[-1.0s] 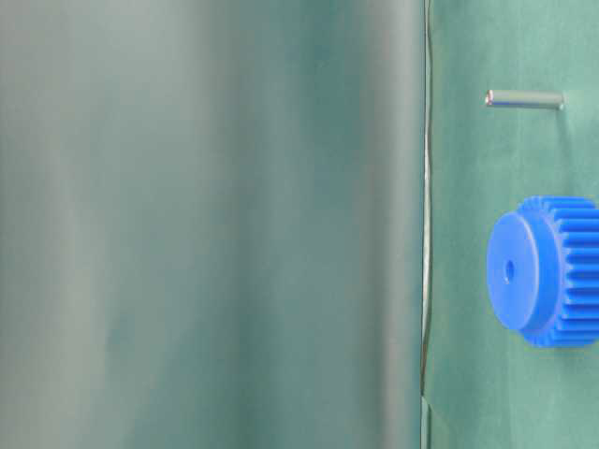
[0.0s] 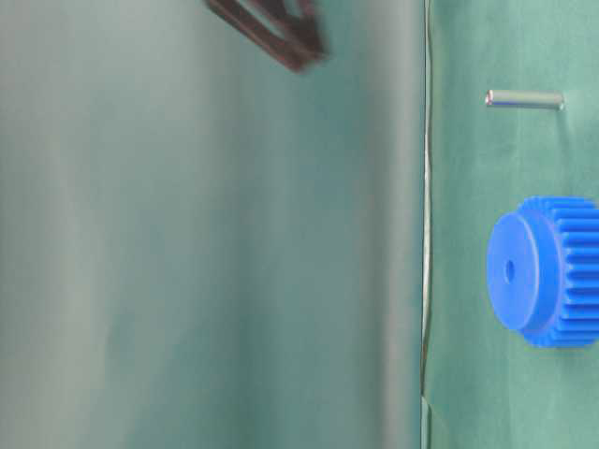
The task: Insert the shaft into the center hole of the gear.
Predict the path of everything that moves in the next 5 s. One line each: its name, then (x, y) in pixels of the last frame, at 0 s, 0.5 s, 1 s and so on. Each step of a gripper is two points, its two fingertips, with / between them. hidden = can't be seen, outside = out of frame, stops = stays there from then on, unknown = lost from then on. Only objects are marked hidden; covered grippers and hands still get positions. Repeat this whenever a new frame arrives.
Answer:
silver metal shaft: (524, 99) (524, 99) (524, 99) (523, 99) (500, 131) (459, 187) (419, 244) (421, 270) (455, 273) (469, 270) (473, 274)
black robot gripper: (324, 58)/(299, 69) (495, 94)/(457, 99) (513, 98)/(473, 102) (507, 104)/(487, 109) (481, 140)/(469, 144) (440, 197)/(430, 200) (399, 255)/(390, 257) (401, 284)/(393, 285) (437, 291)/(428, 292) (451, 288)/(441, 289) (452, 293)/(443, 293)

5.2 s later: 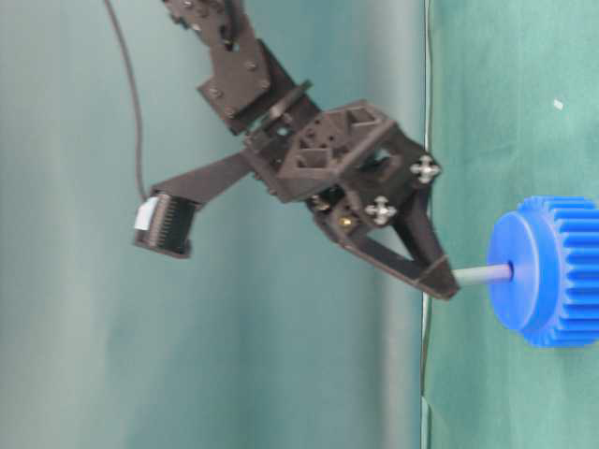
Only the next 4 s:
silver metal shaft: (475, 276) (495, 274) (516, 273) (528, 272) hidden (532, 271) stops
black robot gripper: (453, 295)/(444, 295) (474, 291)/(465, 291) (496, 287)/(486, 288) (513, 287)/(493, 284) (505, 291)/(466, 279) (407, 271)/(381, 265) (280, 181)/(264, 184) outside outside

